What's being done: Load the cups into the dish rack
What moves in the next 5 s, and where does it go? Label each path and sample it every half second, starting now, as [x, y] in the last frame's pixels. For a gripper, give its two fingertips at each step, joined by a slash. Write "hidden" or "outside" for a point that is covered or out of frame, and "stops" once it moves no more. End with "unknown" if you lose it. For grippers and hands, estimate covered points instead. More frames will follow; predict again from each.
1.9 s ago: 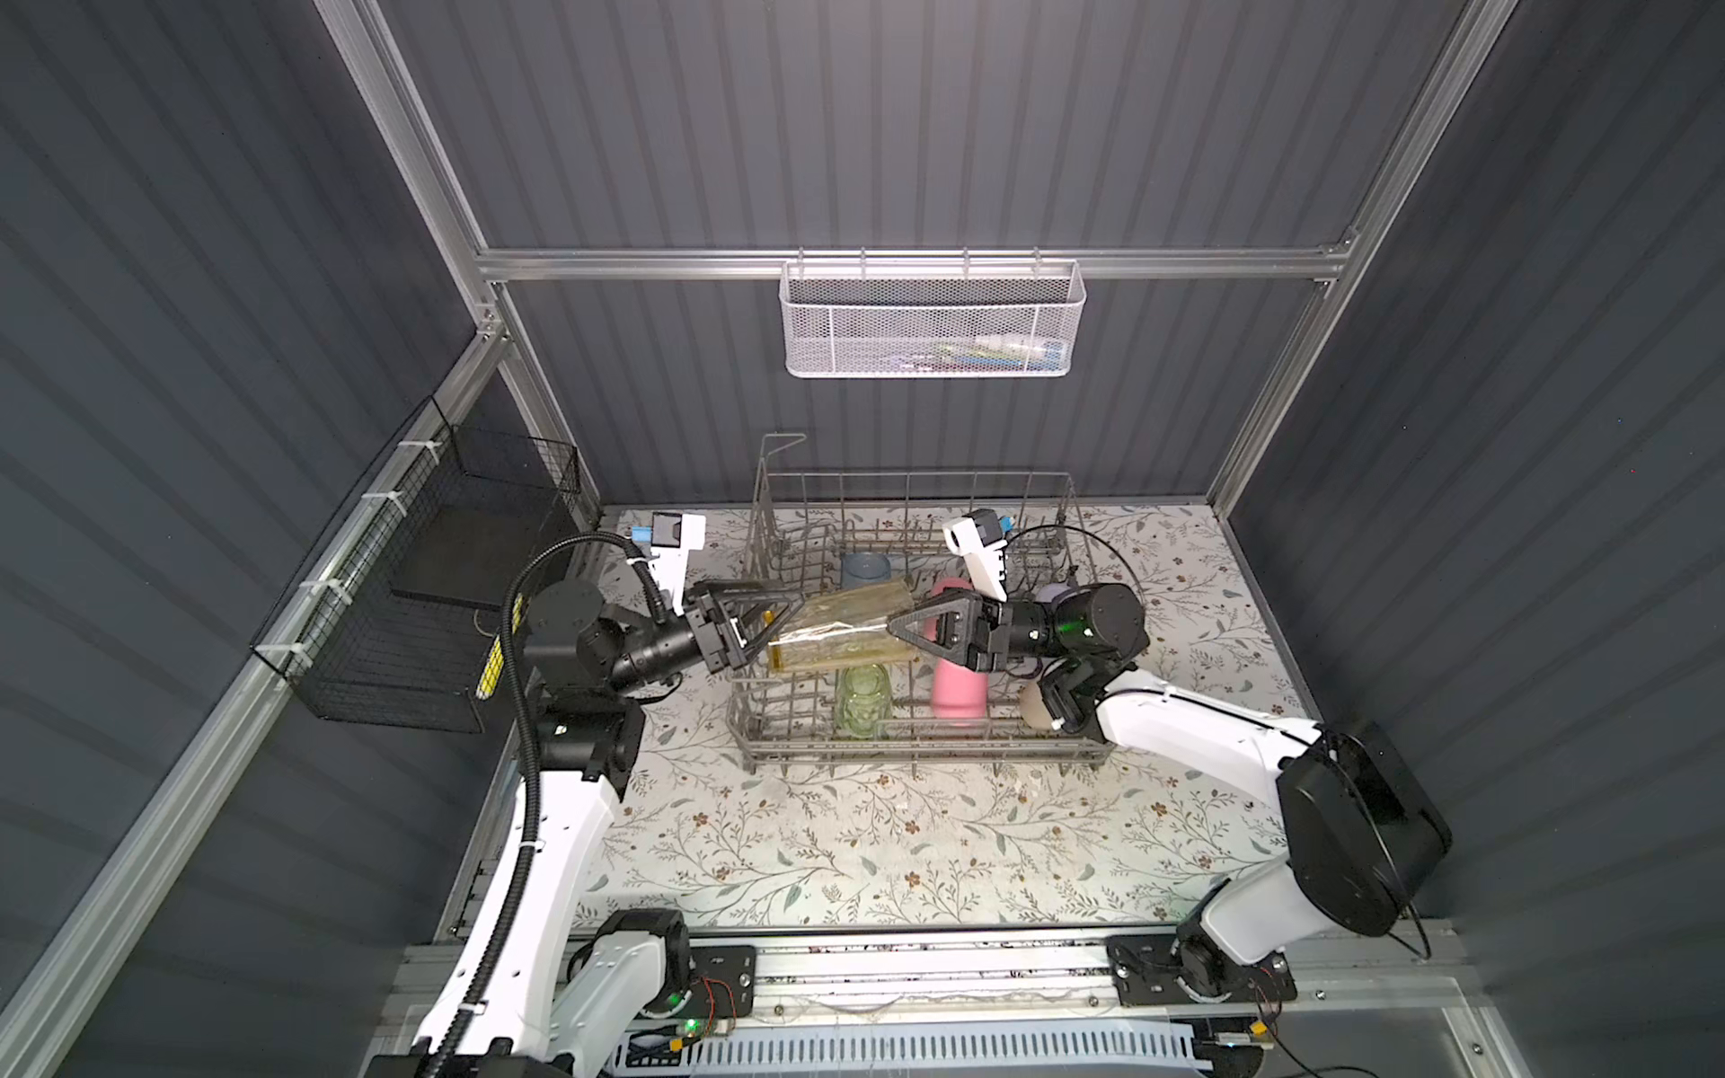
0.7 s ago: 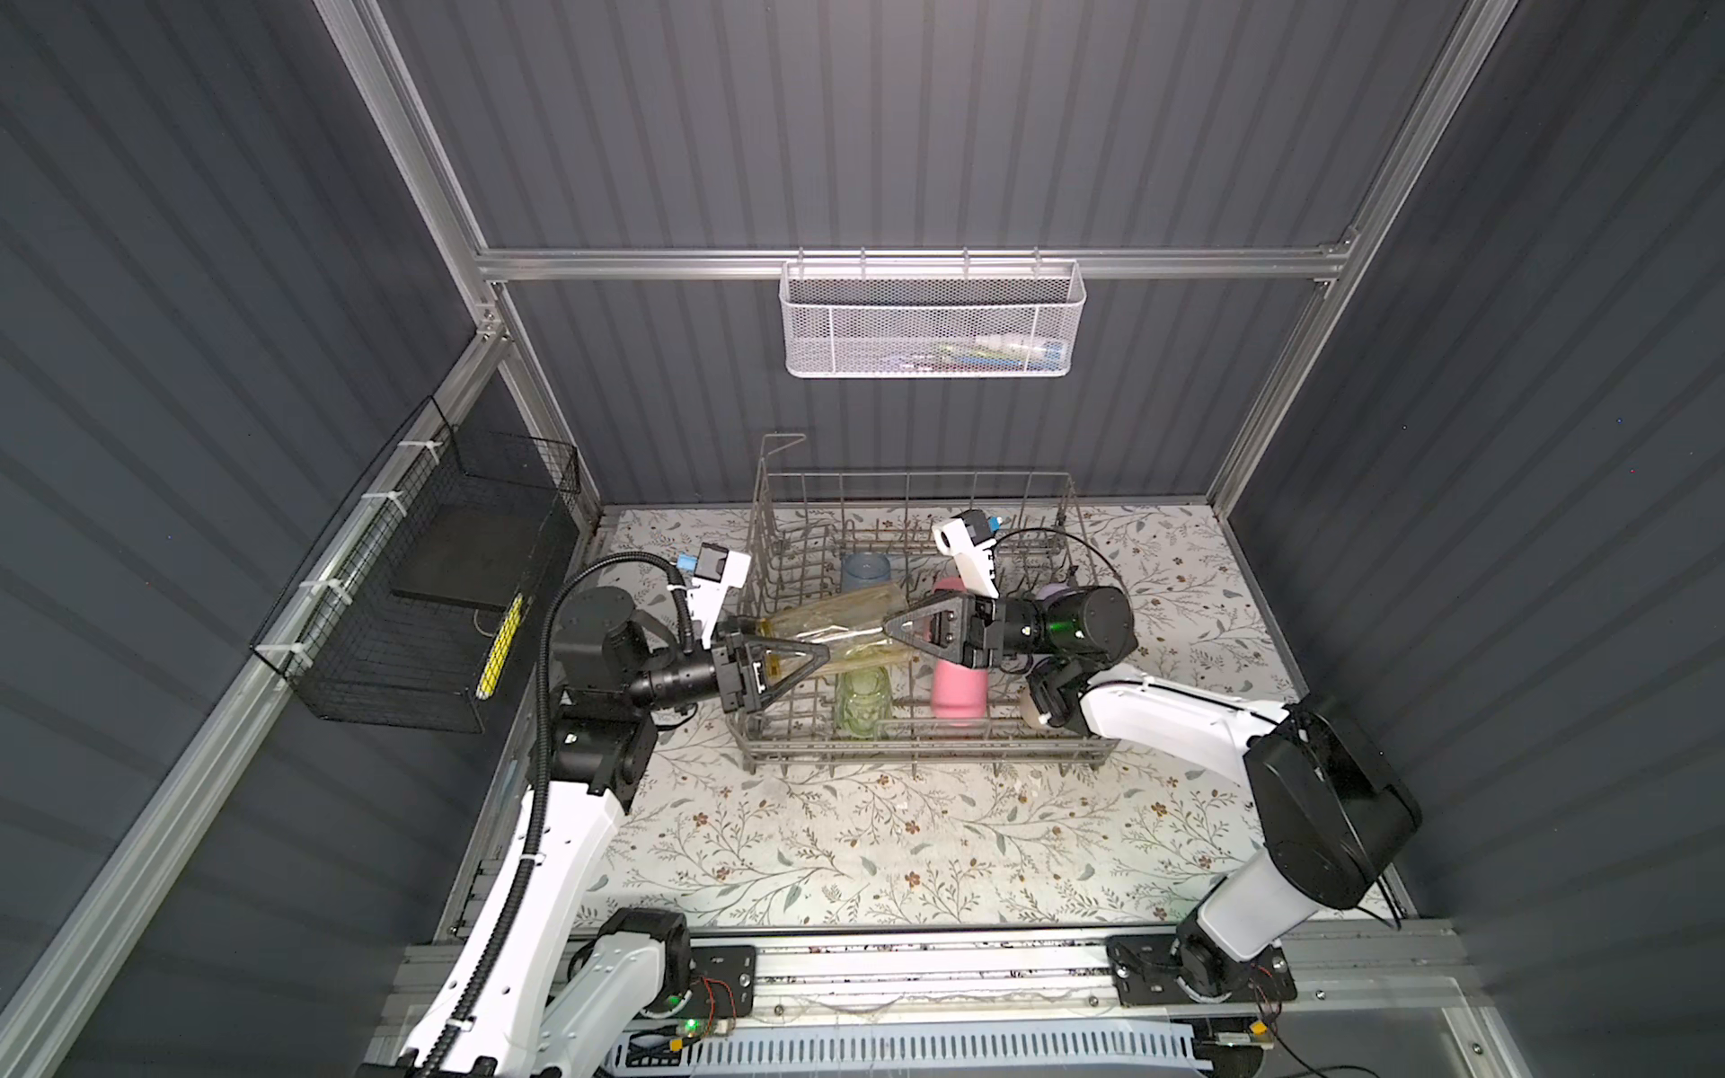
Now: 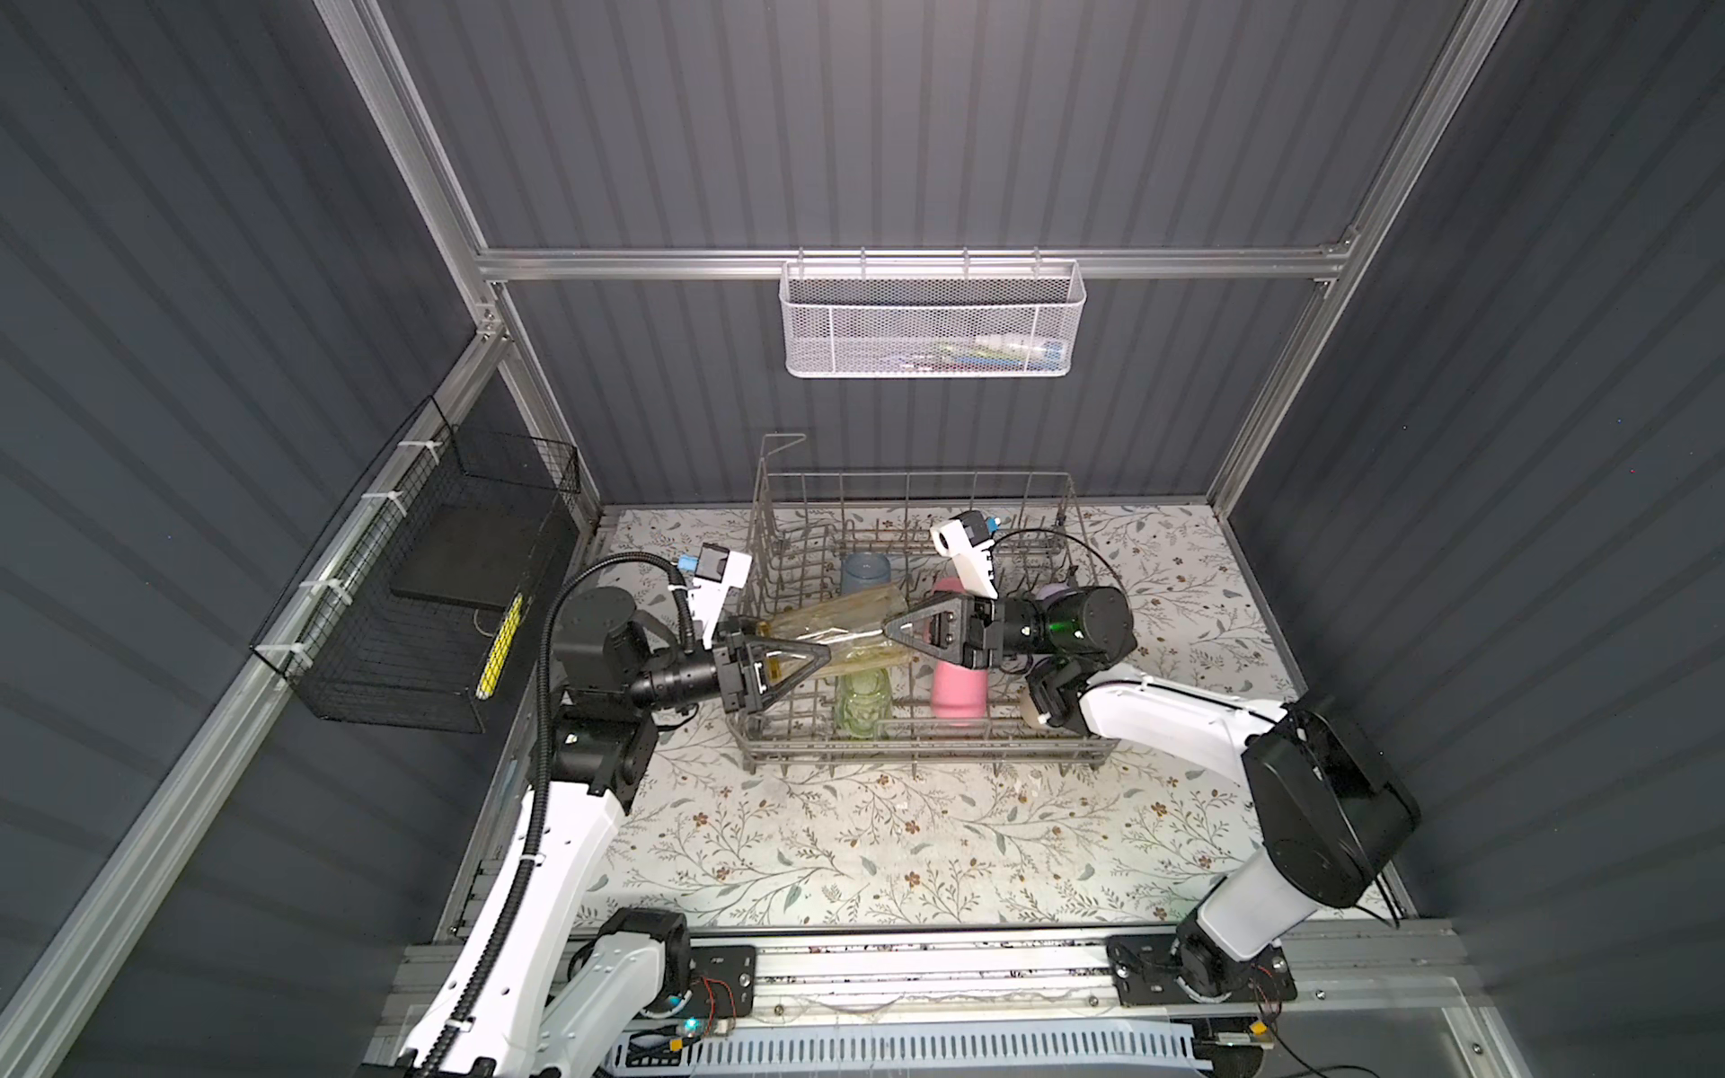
translucent yellow cup: [836, 631] [836, 631] [837, 631] [836, 621] [828, 600] [816, 575] [812, 574] [808, 587] [806, 601] [804, 607] [800, 614]
robot's left gripper: [816, 637]/[829, 654] [815, 631]/[827, 646] [813, 630]/[826, 645] [811, 628]/[825, 641] [801, 594]/[820, 602] [776, 574]/[809, 570] [767, 569]/[811, 566] [770, 576]/[820, 579] [766, 587]/[817, 594] [767, 595]/[817, 601] [768, 601]/[817, 607]
robot's right gripper: [890, 639]/[888, 638] [889, 641]/[887, 640] [894, 641]/[889, 638] [928, 626]/[921, 622] [1007, 604]/[1002, 600] [1045, 606]/[1044, 602] [1058, 618]/[1064, 616] [1067, 625]/[1074, 624] stops

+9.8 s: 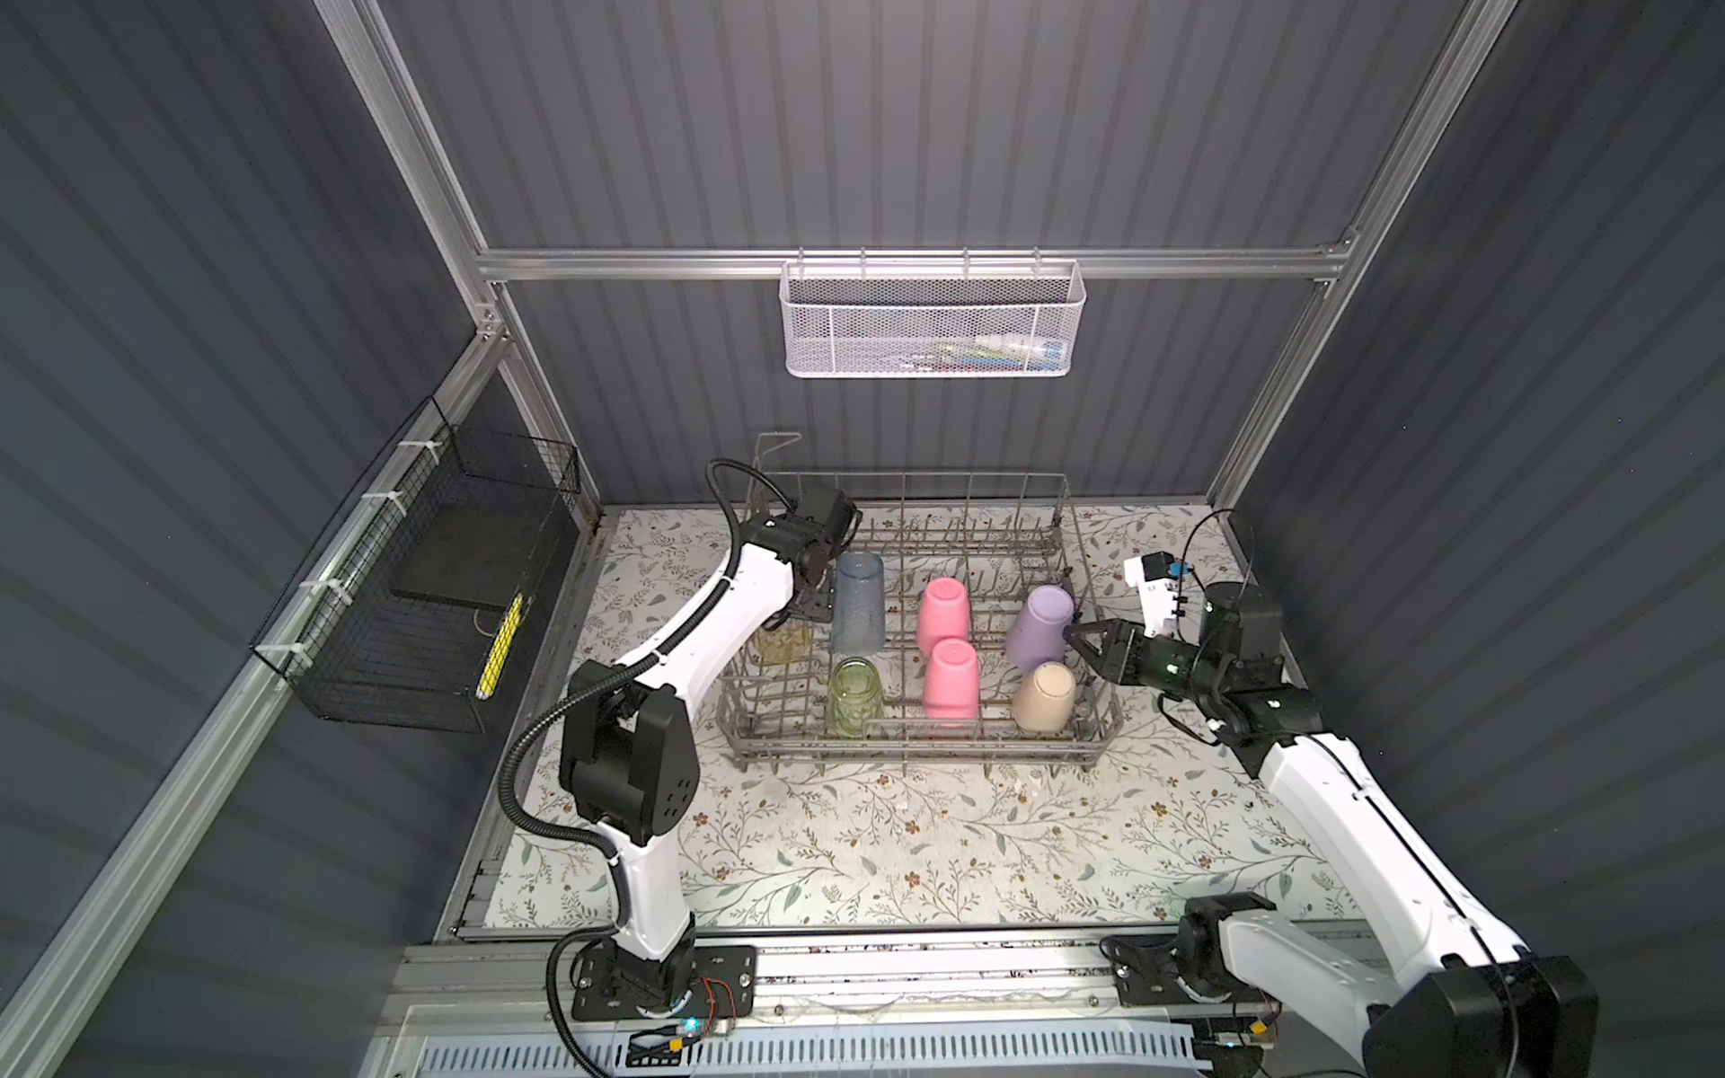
robot's left gripper: [749, 596]/[805, 603] [746, 589]/[804, 596] [745, 579]/[804, 586] [752, 561]/[814, 569] [710, 533]/[789, 536] [585, 600]/[664, 576] [580, 645]/[650, 612] [616, 668]/[684, 645] [636, 654]/[702, 636] stops
robot's right gripper: [1066, 630]/[1074, 630] [1066, 630]/[1074, 631] [1065, 631]/[1073, 631] [1065, 631]/[1073, 631] [1074, 625]/[1084, 625] [1126, 594]/[1151, 594] [1140, 602]/[1177, 606] [1147, 602]/[1187, 608] [1158, 611]/[1202, 620] stops

